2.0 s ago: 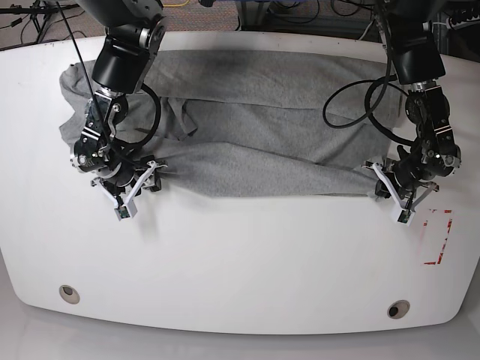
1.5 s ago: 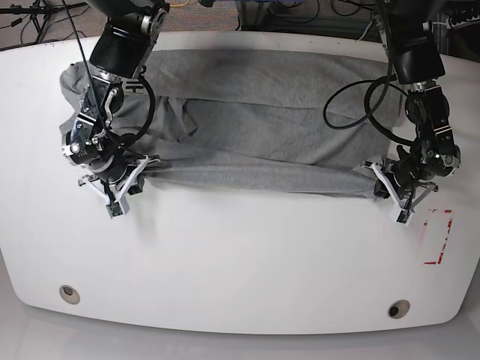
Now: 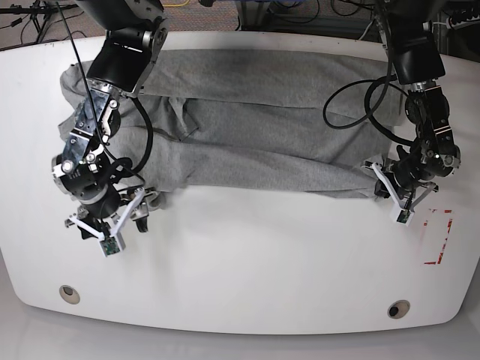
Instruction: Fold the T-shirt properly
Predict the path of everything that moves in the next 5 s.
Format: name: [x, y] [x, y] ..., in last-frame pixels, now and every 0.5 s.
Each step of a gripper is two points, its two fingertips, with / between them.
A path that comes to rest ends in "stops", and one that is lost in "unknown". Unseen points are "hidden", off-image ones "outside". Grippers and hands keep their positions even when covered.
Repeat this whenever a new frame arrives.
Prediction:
grey T-shirt: [231, 121] [231, 121] [231, 121] [231, 121] [231, 121] [235, 125] [239, 130] [242, 130] [242, 119] [240, 112] [240, 104]
robot's left gripper: [380, 200]/[378, 200] [380, 200]/[378, 200] [380, 200]/[379, 200] [380, 200]/[379, 200] [381, 200]/[379, 200] [384, 219]/[383, 219] [401, 230]/[400, 230] [418, 218]/[417, 217] [412, 172]/[411, 171] [406, 117]/[406, 117] [407, 109]/[405, 108]
robot's right gripper: [143, 233]/[116, 241] [111, 208]/[89, 211] [111, 188]/[91, 189] [115, 180]/[97, 179] [118, 177]/[116, 177] [101, 188]/[101, 188] [88, 198]/[87, 199] [67, 190]/[65, 190] [77, 145]/[76, 146] [76, 125]/[75, 125] [84, 110]/[83, 111]

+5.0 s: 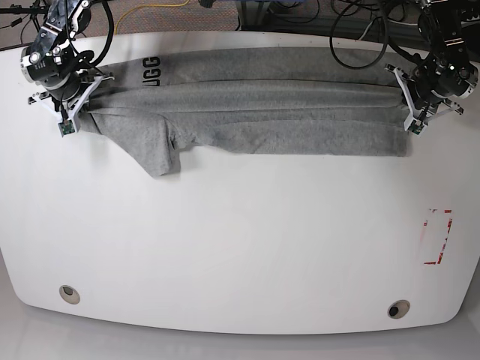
robot's left gripper: [407, 109]/[405, 108] [417, 118]/[396, 106] [425, 140]/[403, 127] [425, 143]/[403, 131] [425, 143]/[403, 131] [425, 144]/[403, 131] [425, 144]/[403, 132] [424, 145]/[402, 133] [423, 140]/[401, 128] [420, 140]/[399, 128] [417, 141]/[396, 128]
robot's right gripper: [84, 110]/[83, 111] [88, 107]/[63, 111] [92, 142]/[65, 146] [142, 168]/[115, 174] [182, 165]/[157, 173] [179, 161]/[158, 167] [163, 170]/[162, 170] [160, 151]/[159, 152] [175, 118]/[173, 118] [180, 92]/[179, 92] [187, 83]/[161, 93]

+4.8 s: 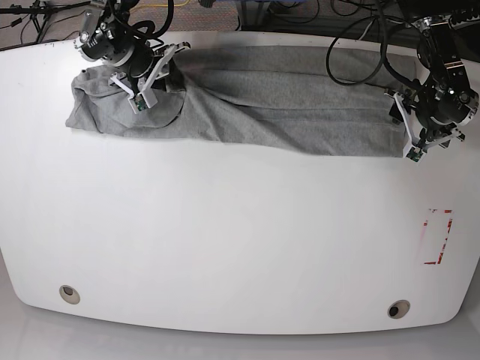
grey T-shirt: [245, 98] [245, 98] [245, 98] [246, 110] [240, 137] stops
robot's left gripper: [417, 140]/[396, 128] [396, 136]/[375, 122] [375, 109]/[363, 101] [373, 110]/[364, 105] [371, 142]/[362, 137] [389, 152]/[378, 146] [408, 166]/[384, 153] [408, 161]/[386, 150] [392, 144]/[386, 142] [405, 168]/[401, 166] [412, 154]/[408, 152]
robot's right gripper: [180, 87]/[171, 90] [166, 100]/[142, 106] [128, 99]/[119, 101] [133, 115]/[130, 115] [128, 133]/[125, 133] stops

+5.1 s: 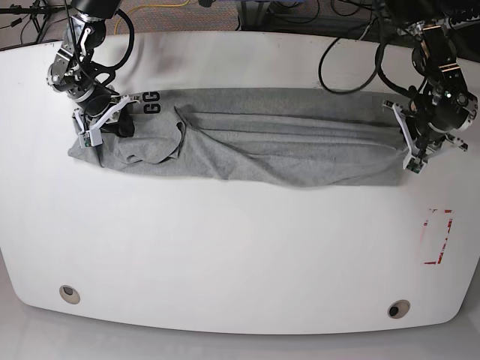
grey T-shirt: [242, 135] [247, 125] [248, 123] [246, 122] [244, 120] [242, 119] [243, 118] [243, 128] [242, 135] stops
robot's left gripper: [411, 146]/[407, 144] [424, 120]/[420, 118] [425, 100]/[414, 93] [428, 111]/[407, 98] [433, 142]/[411, 129] [399, 141]/[388, 136] [394, 124]/[384, 119] [398, 131]/[388, 125] [397, 149]/[382, 141] [420, 162]/[397, 158] [414, 143]/[395, 142]
robot's right gripper: [128, 133]/[125, 134] [133, 134]/[130, 134] [133, 134]/[130, 134] [128, 125]/[125, 126] [139, 136]/[115, 143] [163, 134]/[143, 141] [169, 115]/[161, 118] [162, 125]/[156, 126] [154, 131]/[148, 132] stops

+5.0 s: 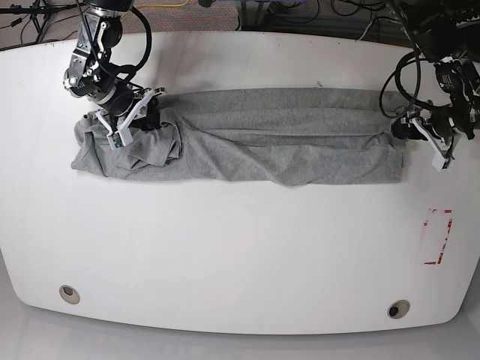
grey T-shirt: [241, 137] [241, 137] [241, 138] [223, 141] [204, 144] [198, 144] stops
robot's left gripper: [414, 143]/[395, 142] [393, 147]/[375, 144] [390, 148]/[388, 147] [350, 170]/[347, 168] [283, 166]/[281, 163] [262, 160]/[260, 158] [245, 158]/[241, 154] [229, 183]/[213, 159] [285, 198]/[267, 179] [289, 167]/[284, 162] [286, 155]/[282, 152]
robot's right gripper: [157, 129]/[151, 131] [157, 129]/[151, 131] [157, 129]/[151, 131] [157, 129]/[151, 131] [157, 129]/[151, 131] [157, 129]/[151, 131] [157, 129]/[151, 131] [157, 129]/[151, 131] [165, 129]/[160, 131] [162, 138]/[156, 140] [137, 160]/[98, 169]

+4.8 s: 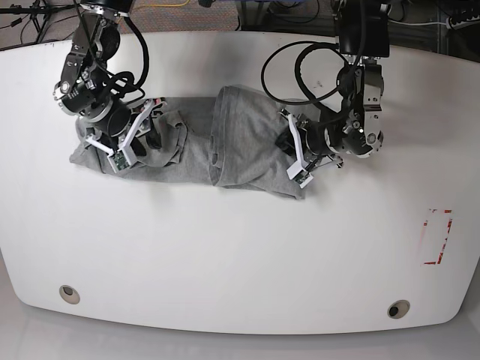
grey T-shirt: [197, 142] [202, 144] [207, 146] [209, 146] [209, 146] [210, 147] [213, 154] [222, 160] [236, 162] [241, 162] [241, 161]
robot's left gripper: [283, 154]/[278, 150] [290, 156]/[286, 153] [300, 158]/[296, 155] [300, 158]/[296, 155] [301, 158]/[296, 155] [301, 158]/[296, 154] [300, 158]/[296, 154] [281, 165]/[274, 161] [268, 164]/[261, 160] [265, 163]/[257, 158] [264, 165]/[254, 157]
robot's right gripper: [156, 151]/[142, 157] [102, 171]/[64, 167] [81, 165]/[59, 151] [101, 155]/[81, 142] [124, 159]/[101, 149] [123, 153]/[114, 151] [110, 161]/[108, 161] [163, 176]/[160, 178] [221, 189]/[217, 190] [251, 180]/[248, 182] [263, 167]/[231, 189]

